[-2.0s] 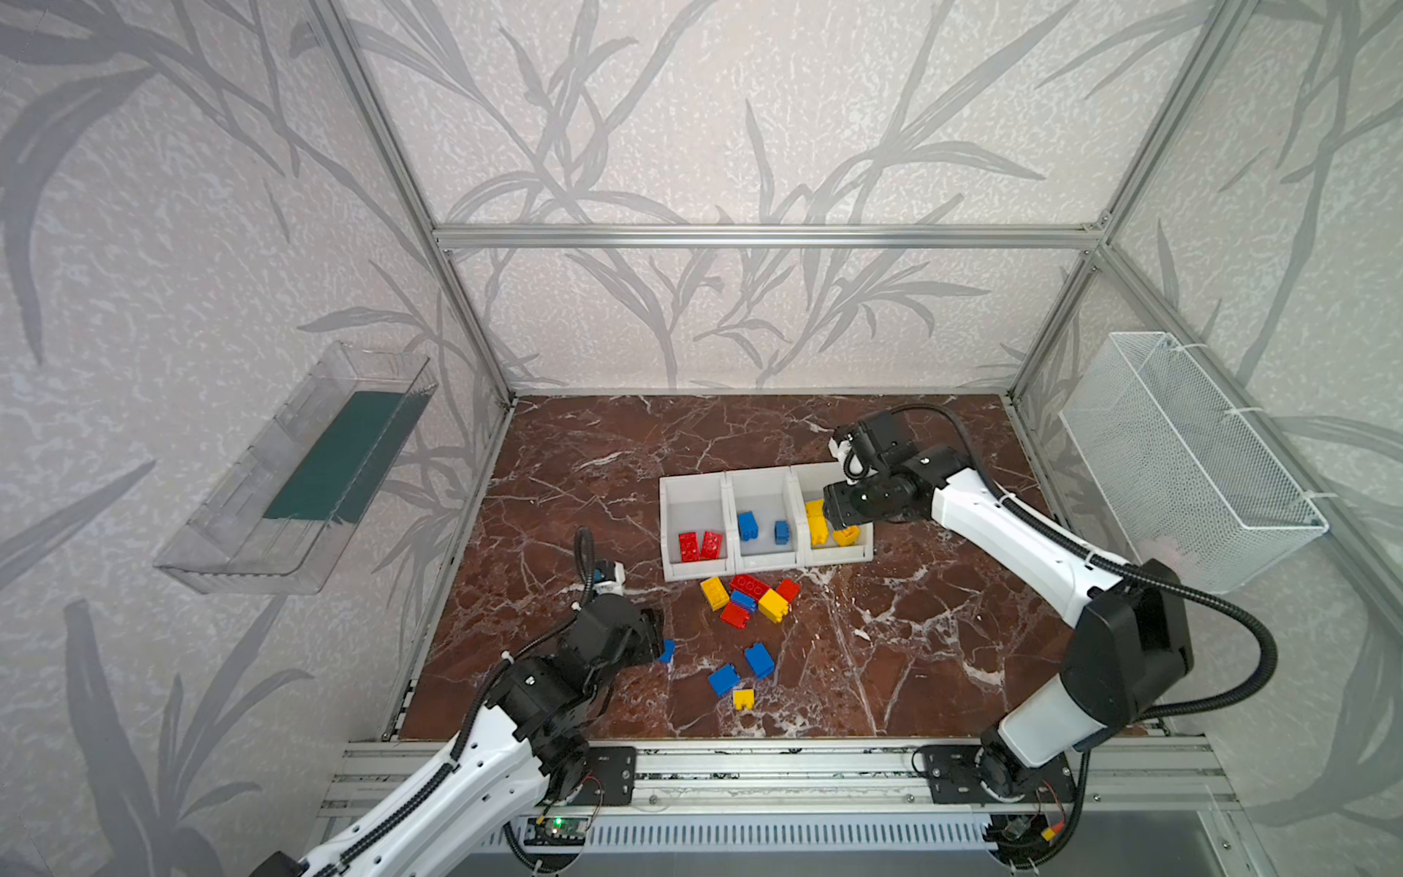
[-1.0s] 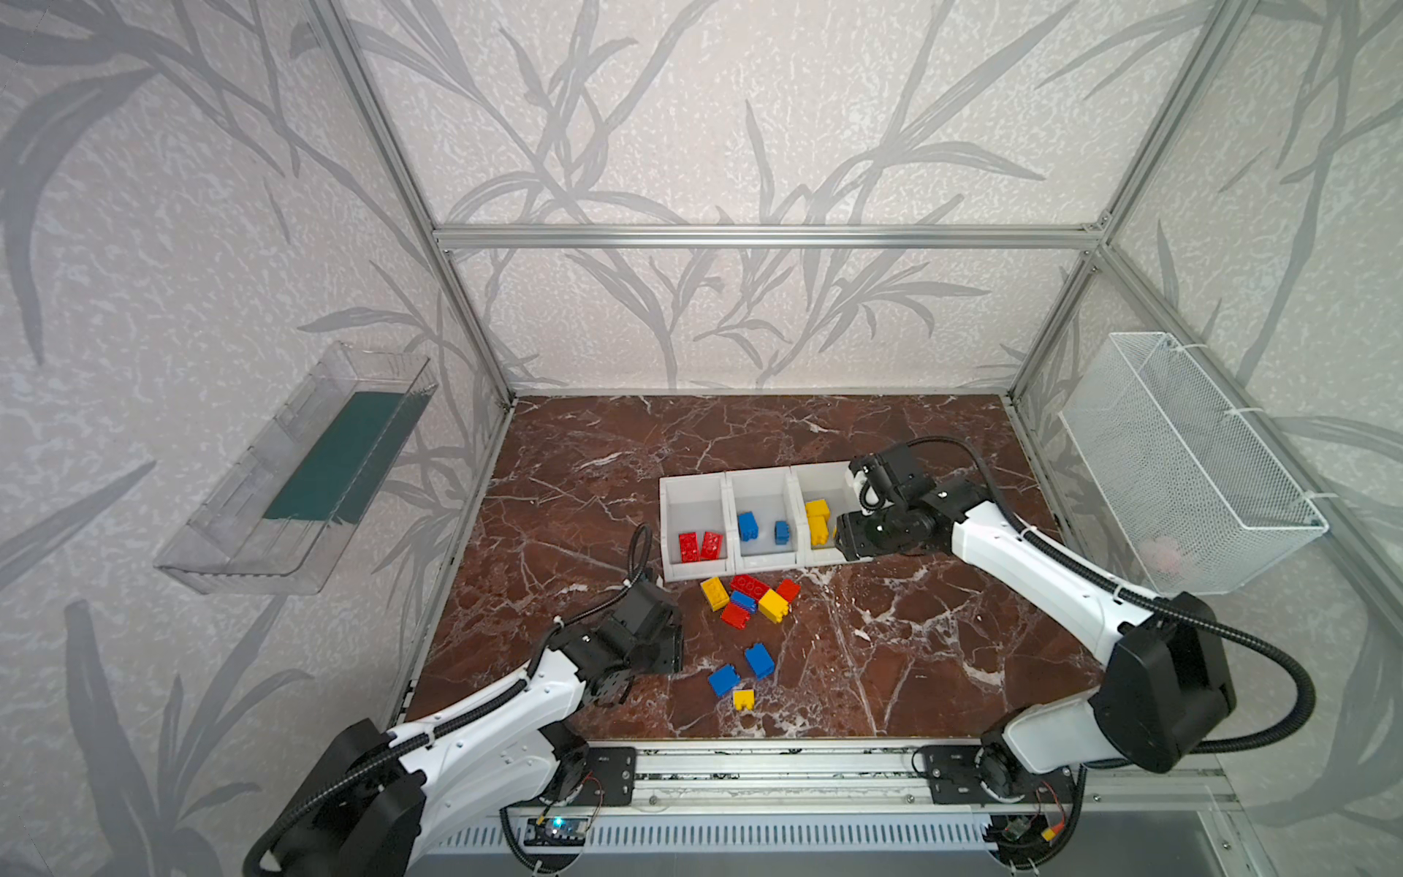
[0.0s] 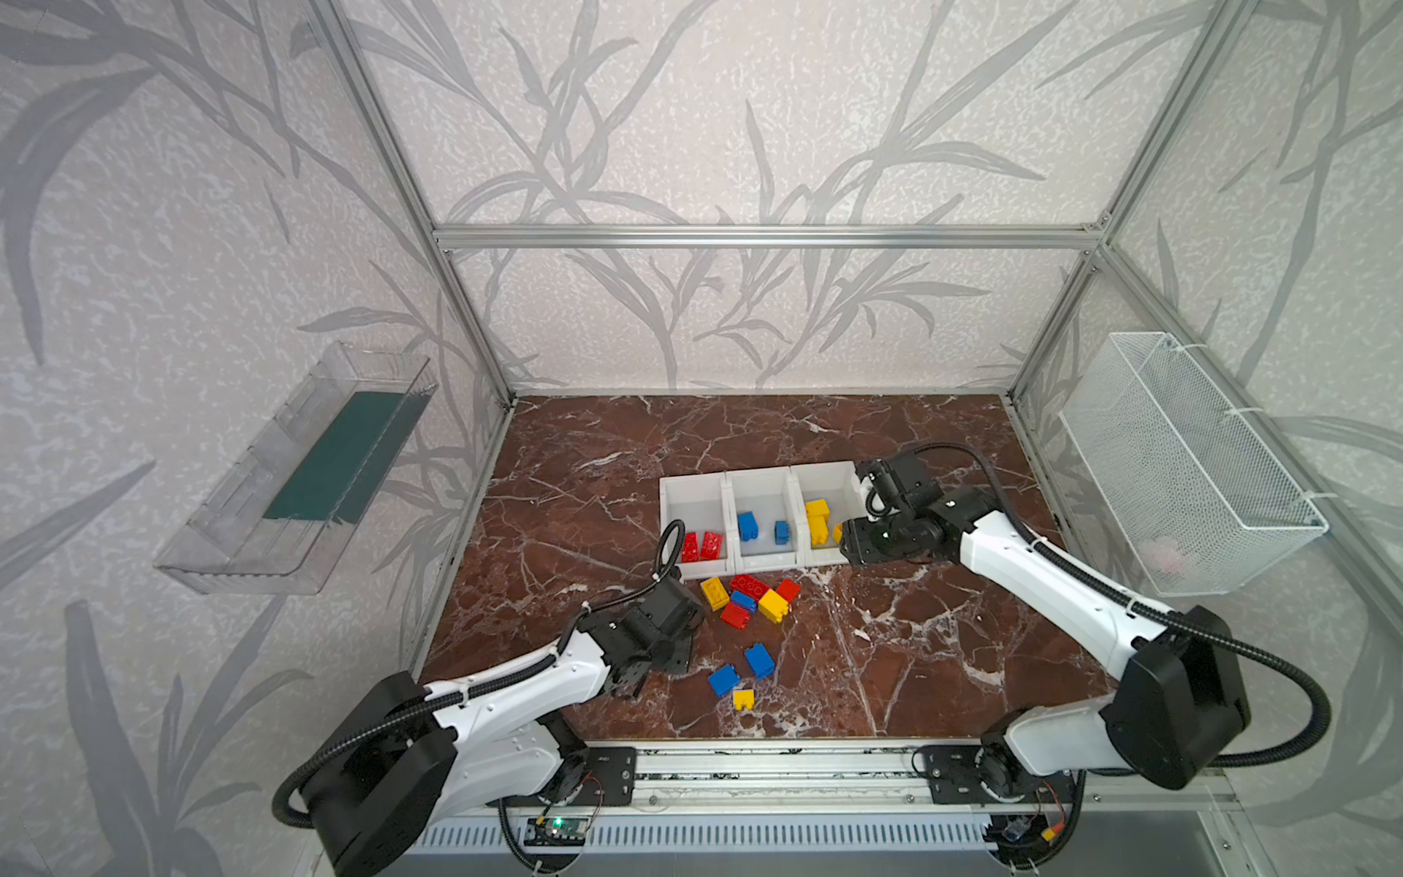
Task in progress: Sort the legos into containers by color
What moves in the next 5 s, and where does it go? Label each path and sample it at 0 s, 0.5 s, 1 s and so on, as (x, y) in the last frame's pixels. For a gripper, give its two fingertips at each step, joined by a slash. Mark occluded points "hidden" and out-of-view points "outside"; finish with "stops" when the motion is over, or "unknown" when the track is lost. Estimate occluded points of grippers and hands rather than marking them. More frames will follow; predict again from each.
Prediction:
left gripper: (677, 645)/(669, 667) (693, 624)/(687, 644) (733, 556)/(726, 575) (773, 513)/(757, 529) (756, 527)/(741, 552) (712, 560)/(706, 589) (678, 590)/(673, 619) (671, 597)/(667, 626) stops
right gripper: (842, 539)/(850, 563) (845, 540)/(853, 564) (853, 542)/(862, 566) (864, 551)/(873, 577) (848, 566)/(859, 592) (810, 587)/(826, 612) (767, 601)/(788, 623) (761, 603)/(782, 621) (763, 603)/(780, 618) (809, 535)/(824, 553) (822, 509)/(835, 526)

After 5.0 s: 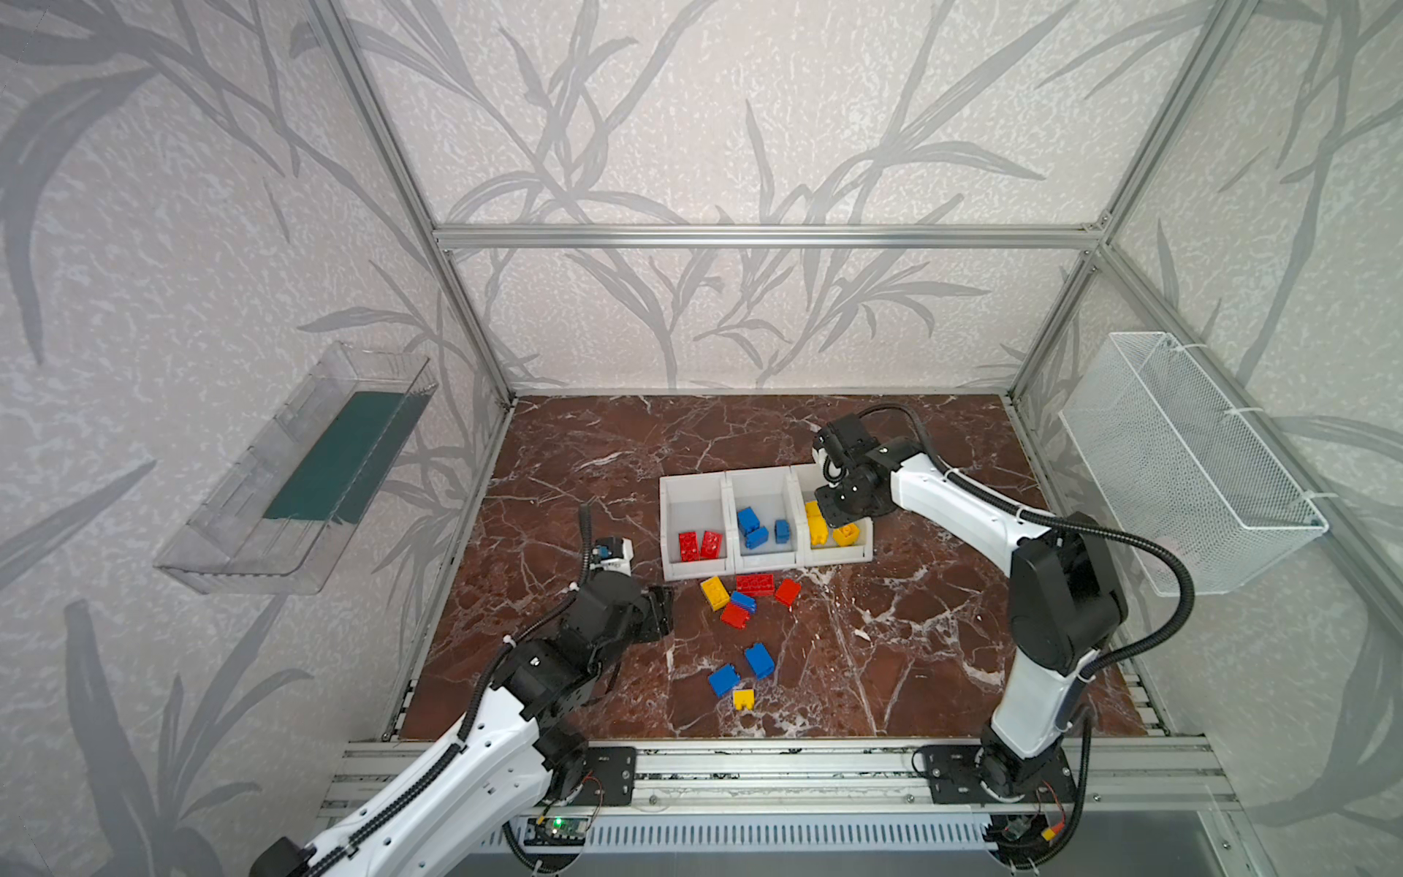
blue lego brick: (723, 680) (723, 680) (723, 680) (723, 680) (723, 680) hidden hidden hidden hidden hidden (774, 513)
left gripper: (669, 607)/(664, 636) (671, 610)/(666, 640) (677, 616)/(673, 647) (701, 634)/(695, 662) (726, 664)/(712, 693) (737, 671)/(719, 694) (738, 675)/(721, 694) (735, 674)/(721, 690) (755, 590)/(744, 607) (778, 504)/(765, 520) (785, 496)/(767, 515)
right gripper: (822, 509)/(835, 526) (816, 502)/(831, 524) (824, 509)/(835, 533) (835, 535)/(846, 559) (840, 544)/(850, 568) (844, 550)/(854, 574) (849, 555)/(858, 579) (853, 558)/(862, 582) (860, 567)/(870, 592) (875, 592)/(883, 620) (888, 605)/(894, 636)

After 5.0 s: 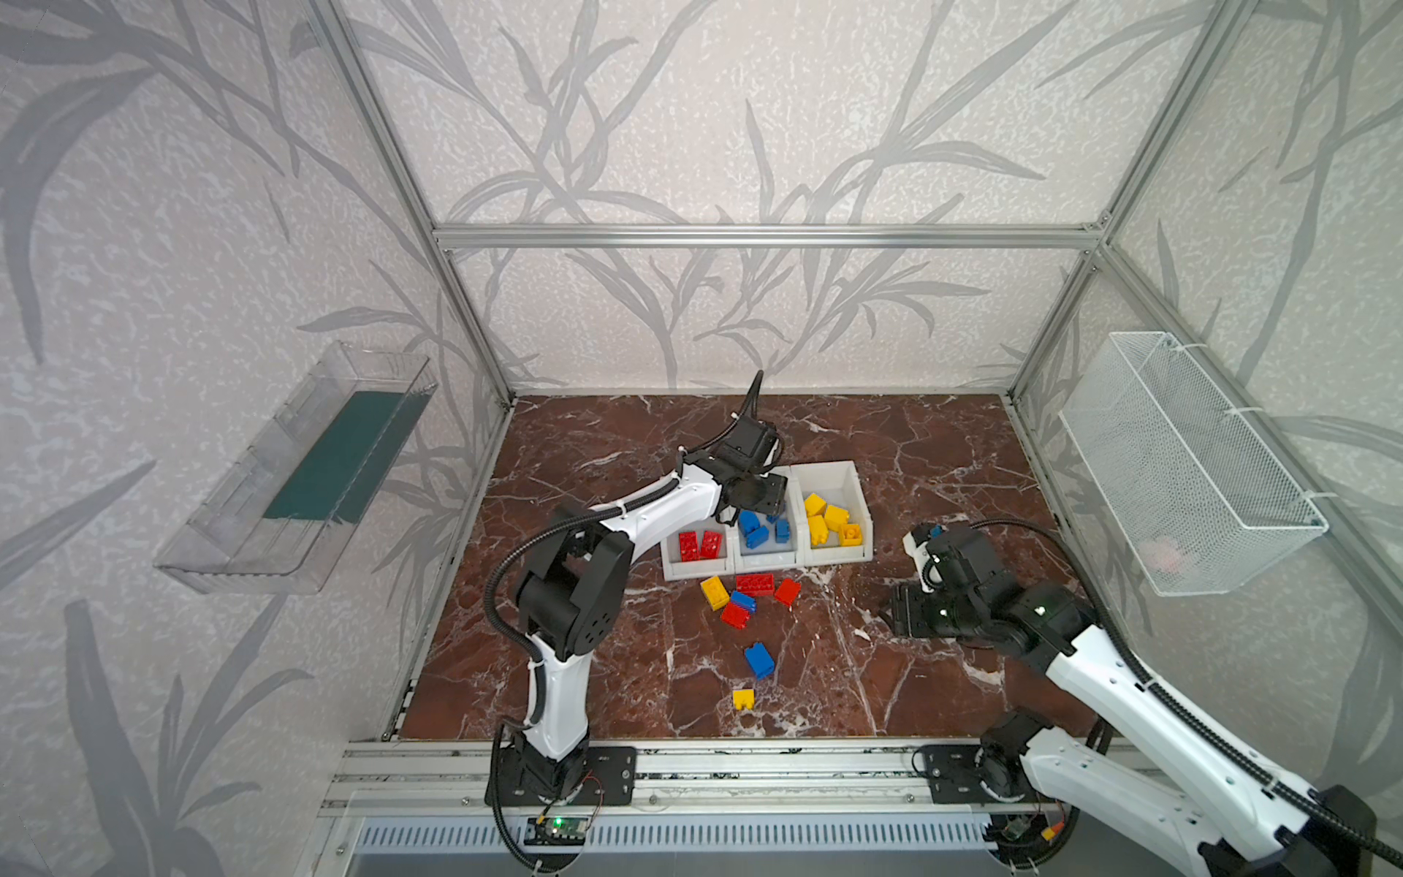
blue lego brick: (758, 660) (758, 660) (758, 660) (758, 660) hidden hidden hidden hidden (765, 544) stops
left gripper: (785, 496)/(767, 515) (756, 520)/(743, 548) (704, 572)/(697, 601) (673, 594)/(669, 623) (664, 596)/(660, 625) (663, 599)/(659, 627) (663, 601)/(658, 630) (664, 603)/(660, 631) (669, 607)/(664, 636) (686, 612)/(682, 640) (720, 603)/(712, 632)
right gripper: (888, 605)/(894, 636) (881, 612)/(890, 640) (829, 627)/(844, 653) (767, 664)/(787, 688) (741, 664)/(761, 686) (741, 623)/(758, 643) (742, 576)/(757, 595) (745, 515)/(761, 533) (754, 513)/(772, 537) (798, 548)/(813, 574) (823, 570)/(836, 597)

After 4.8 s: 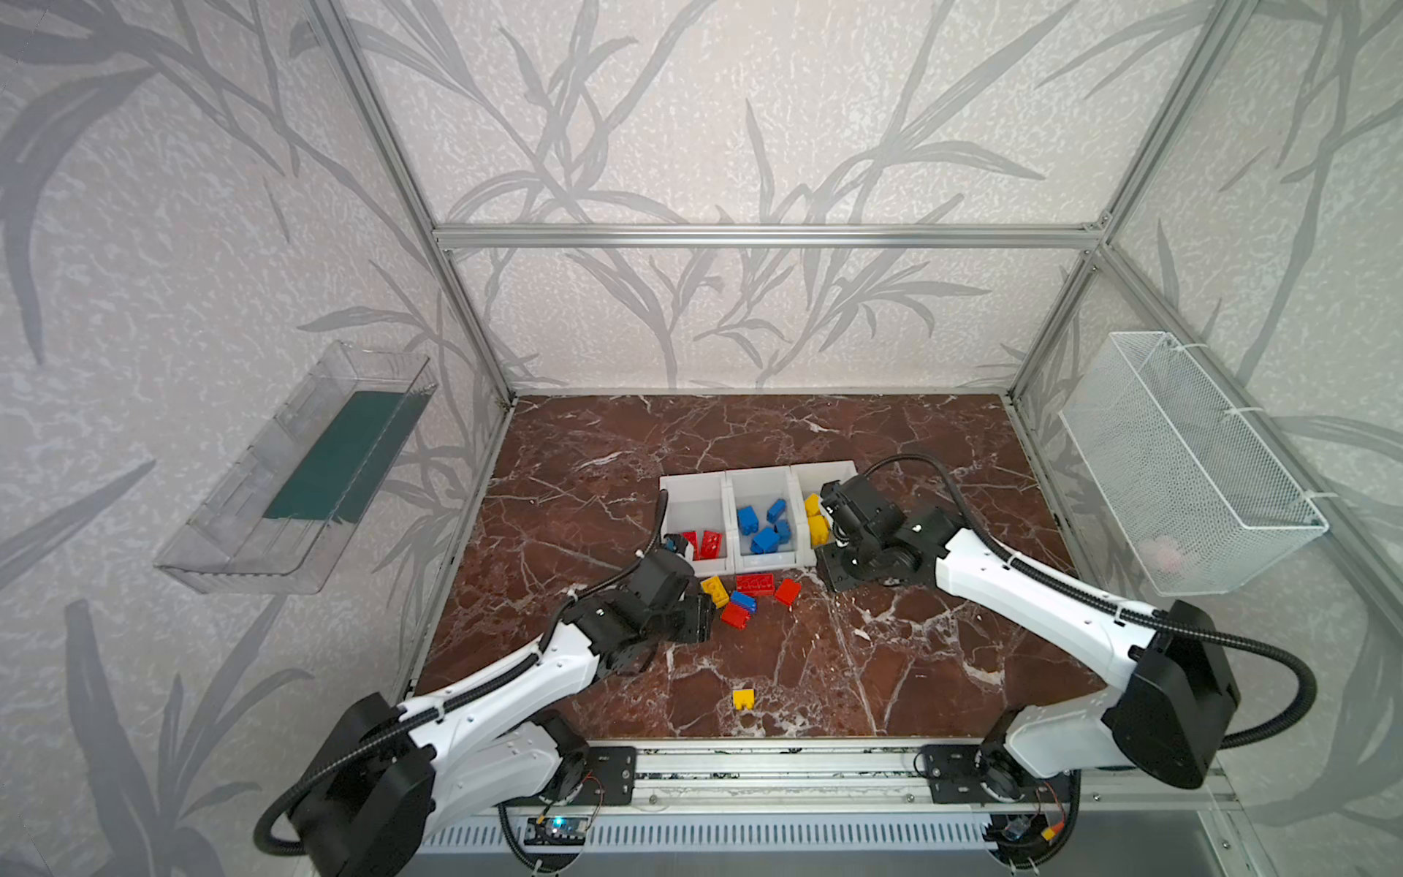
yellow lego brick: (715, 592) hidden hidden hidden hidden hidden hidden (837, 500) stops
left gripper: (710, 614)/(704, 642) (734, 588)/(726, 616) (727, 588)/(717, 611) (729, 589)/(720, 611) (794, 553)/(786, 573) (838, 515)/(828, 536) (856, 487)/(845, 509) (788, 497)/(779, 524) (702, 537)/(697, 566) (666, 570)/(664, 599) (661, 575)/(659, 603)
right gripper: (818, 566)/(831, 592) (831, 577)/(844, 605) (836, 580)/(849, 609) (842, 581)/(855, 610) (884, 571)/(893, 600) (907, 577)/(913, 606) (914, 588)/(921, 619) (869, 617)/(883, 646) (783, 678)/(806, 704) (734, 707)/(761, 732) (730, 708)/(755, 729)

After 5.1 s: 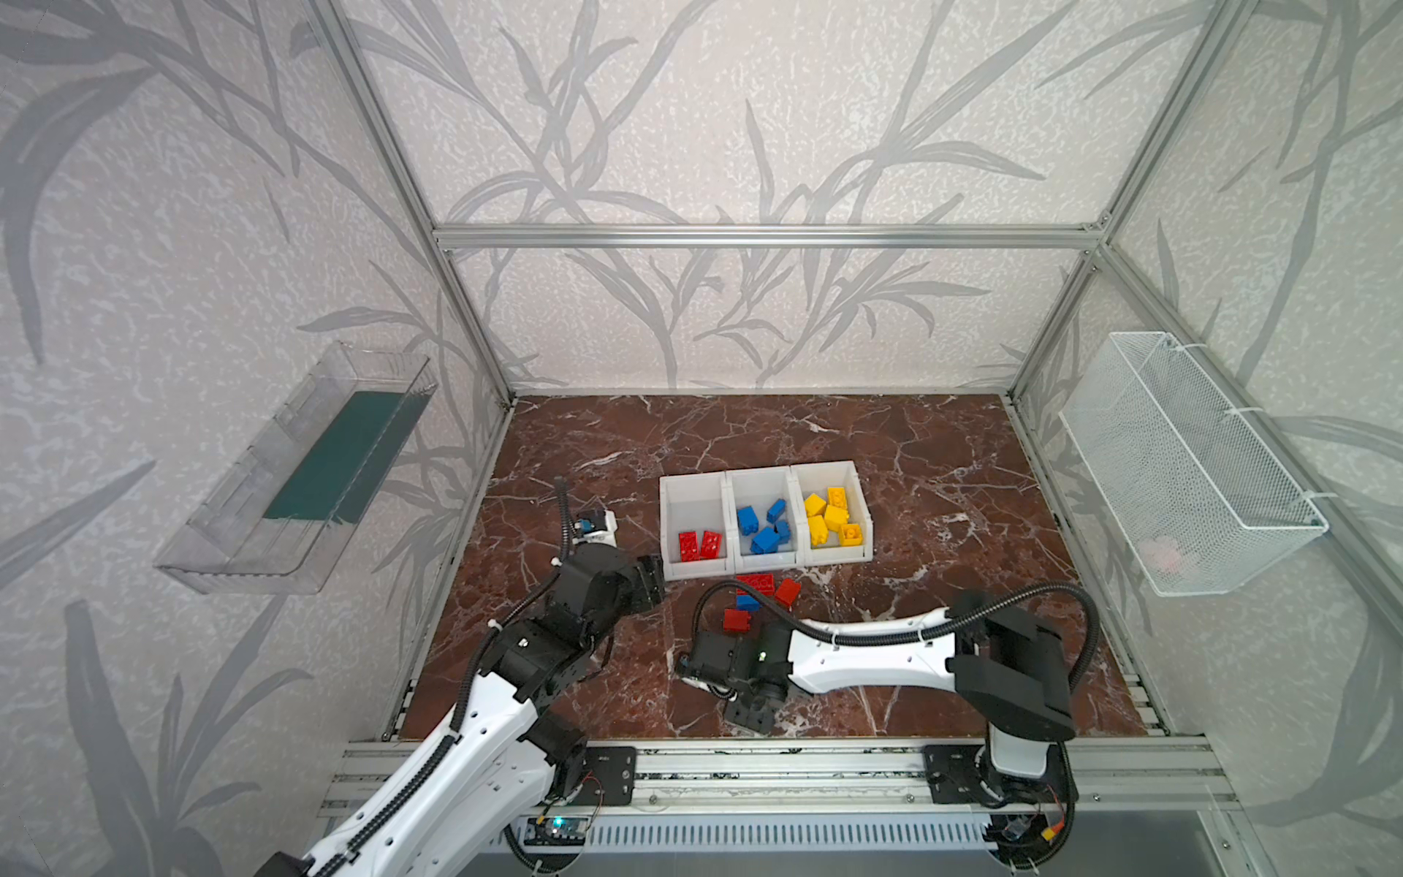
left gripper: (660, 577)/(658, 605) (658, 580)/(656, 609) (661, 585)/(659, 613) (672, 591)/(667, 620) (684, 596)/(680, 624) (717, 604)/(712, 633) (747, 613)/(738, 641) (757, 619)/(746, 645) (752, 624)/(741, 647) (725, 585)/(716, 605) (712, 543)/(703, 561)
right gripper: (730, 708)/(754, 728) (734, 706)/(754, 722) (791, 588)/(807, 606) (814, 538)/(827, 555) (816, 525)/(831, 548) (843, 551)/(855, 577) (863, 571)/(874, 598) (871, 577)/(882, 605) (878, 582)/(887, 611) stops

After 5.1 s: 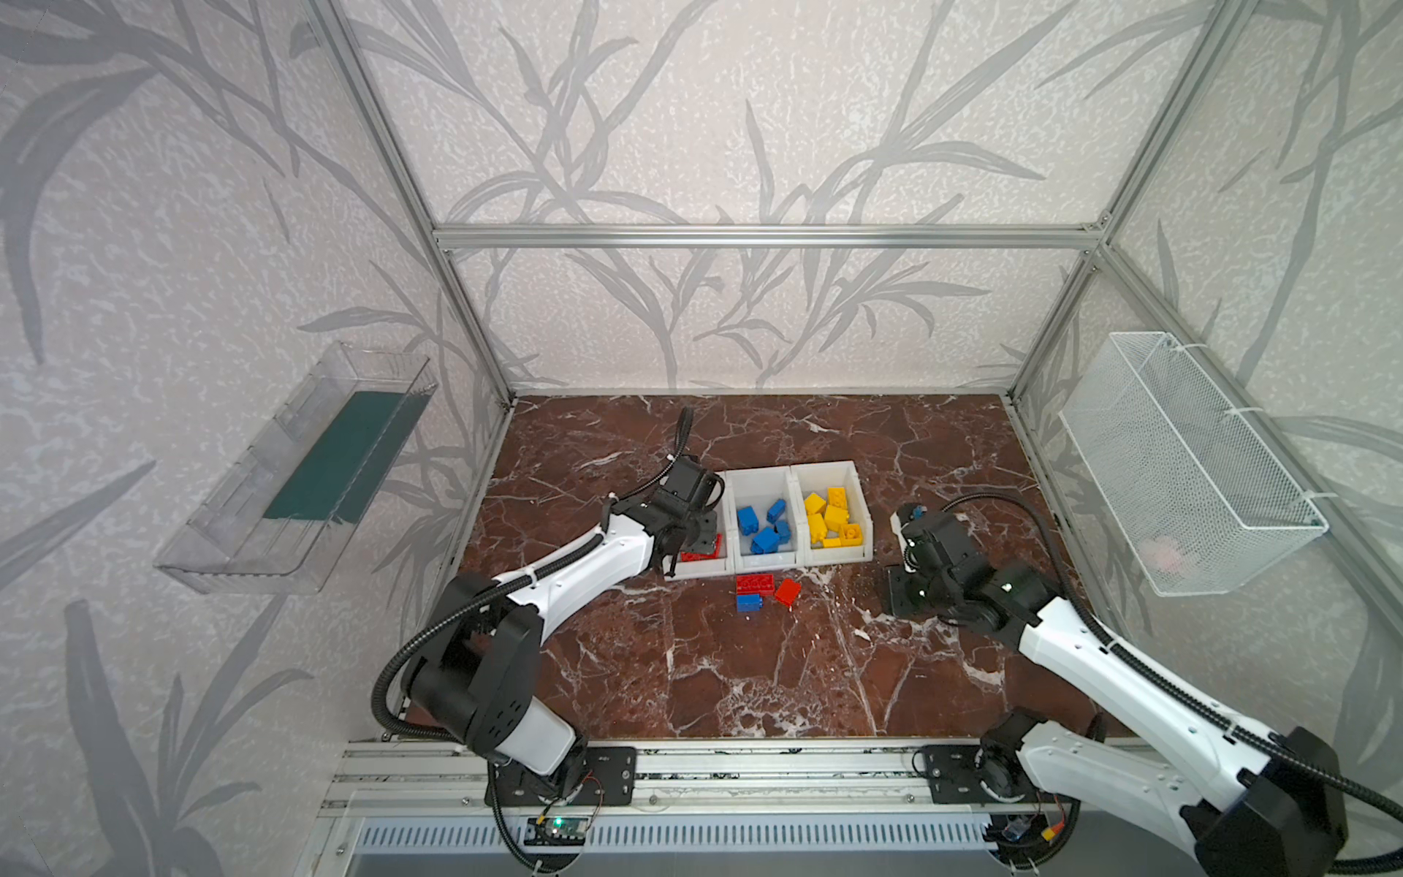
narrow blue lego brick: (750, 603) (750, 603) (750, 603) (750, 603) hidden hidden hidden hidden hidden hidden (758, 515)
left gripper: (710, 537)/(701, 555) (712, 528)/(704, 557) (688, 552)/(682, 580) (666, 575)/(661, 604) (662, 581)/(658, 610) stops
right gripper: (888, 588)/(897, 616) (890, 588)/(899, 616) (853, 596)/(862, 624) (775, 607)/(786, 633) (728, 607)/(739, 634) (724, 605)/(735, 632) (727, 606)/(737, 627) (734, 601)/(745, 620) (755, 555)/(766, 575) (753, 523)/(764, 544) (761, 515)/(772, 539)

